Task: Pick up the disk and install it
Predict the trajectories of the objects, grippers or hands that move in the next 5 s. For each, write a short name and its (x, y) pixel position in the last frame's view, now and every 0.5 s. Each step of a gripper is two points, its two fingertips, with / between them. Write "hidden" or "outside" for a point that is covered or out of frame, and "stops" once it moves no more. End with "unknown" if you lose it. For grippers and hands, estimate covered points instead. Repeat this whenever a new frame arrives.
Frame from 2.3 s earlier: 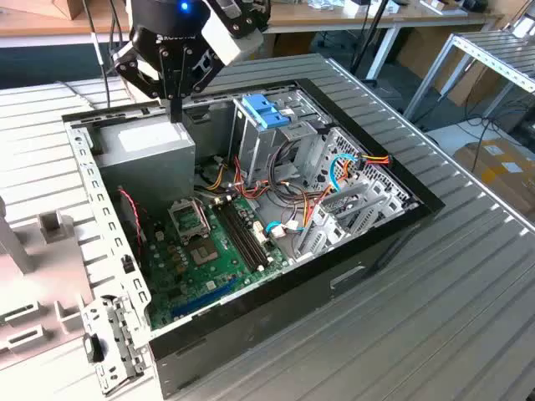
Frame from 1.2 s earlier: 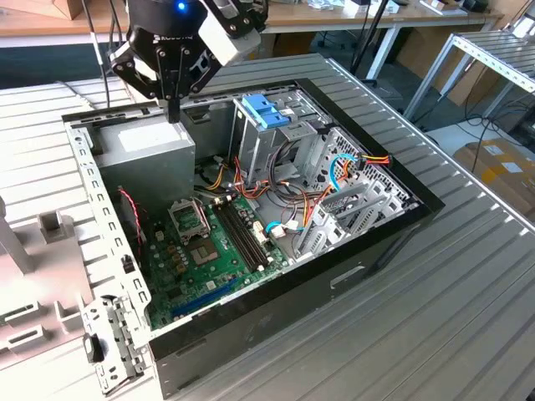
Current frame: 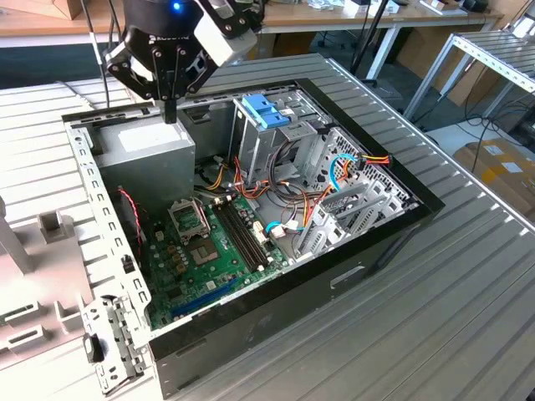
gripper: (174, 125)/(173, 125) (173, 125)/(172, 125) (171, 125)/(171, 125) (171, 125)/(171, 125) (170, 125)/(170, 126) (170, 126)/(169, 126) (169, 126)/(168, 126) (168, 126)/(167, 126) (166, 127)/(166, 127) stops

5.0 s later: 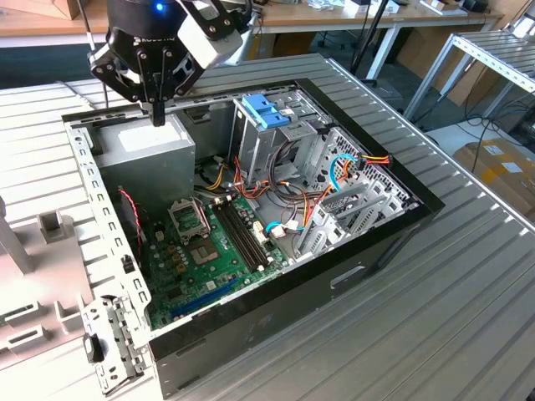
gripper: (163, 127)/(162, 128) (162, 128)/(161, 128) (161, 128)/(160, 128) (160, 128)/(159, 128) (158, 129)/(158, 129) (156, 129)/(156, 129) (154, 130)/(154, 130) (152, 130)/(151, 130) (149, 131)/(148, 131) (146, 132)/(145, 132) (143, 132)/(142, 132)

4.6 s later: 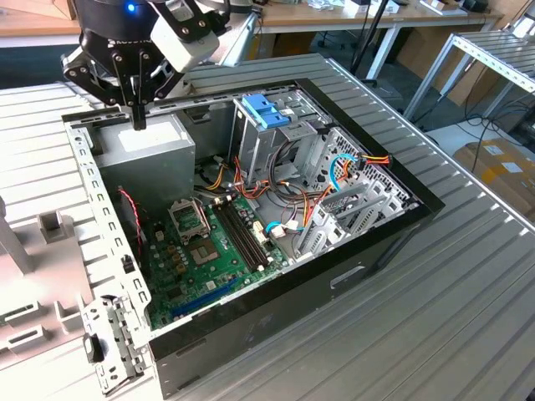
gripper: (145, 132)/(145, 132) (142, 132)/(142, 132) (140, 133)/(139, 133) (138, 134)/(137, 134) (135, 134)/(135, 134) (132, 135)/(131, 135) (129, 136)/(129, 136) (126, 136)/(126, 136) (123, 137)/(122, 137) (120, 138)/(119, 138) (115, 139)/(115, 139)

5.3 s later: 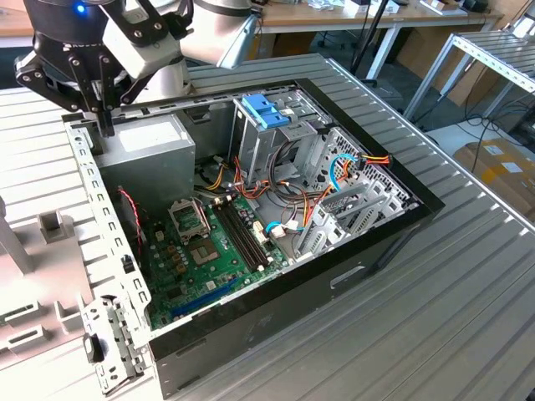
gripper: (114, 139)/(113, 139) (110, 140)/(110, 140) (106, 141)/(105, 141) (102, 142)/(102, 142) (100, 143)/(99, 143) (96, 144)/(96, 144) (94, 144)/(93, 144) (91, 145)/(90, 145) (87, 146)/(87, 146) (84, 147)/(83, 147) (81, 147)/(80, 148)

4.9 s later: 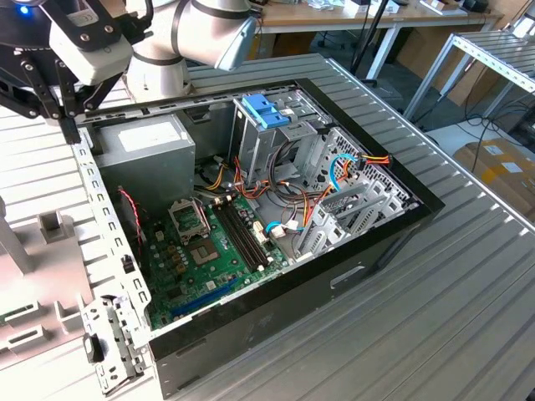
gripper: (81, 147)/(81, 147) (76, 149)/(76, 149) (72, 149)/(72, 150) (69, 150)/(68, 150) (66, 151)/(65, 151) (63, 152)/(62, 152) (58, 153)/(57, 153) (55, 154)/(54, 154) (50, 155)/(49, 155) (46, 156)/(46, 156) (42, 157)/(41, 157)

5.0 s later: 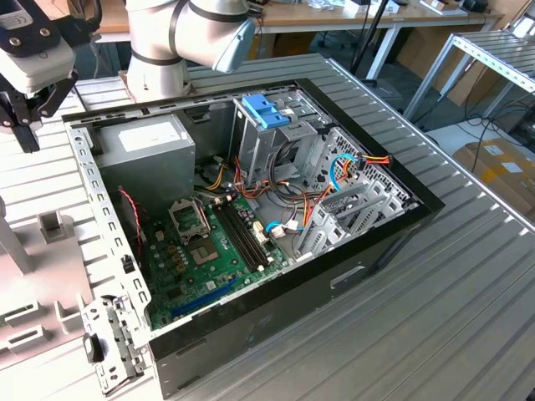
gripper: (42, 157)/(41, 157) (36, 158)/(36, 158) (32, 159)/(31, 160) (26, 161)/(26, 161) (20, 162)/(19, 162) (13, 164)/(13, 164) (8, 165)/(7, 165) (3, 166)/(2, 167) outside outside outside

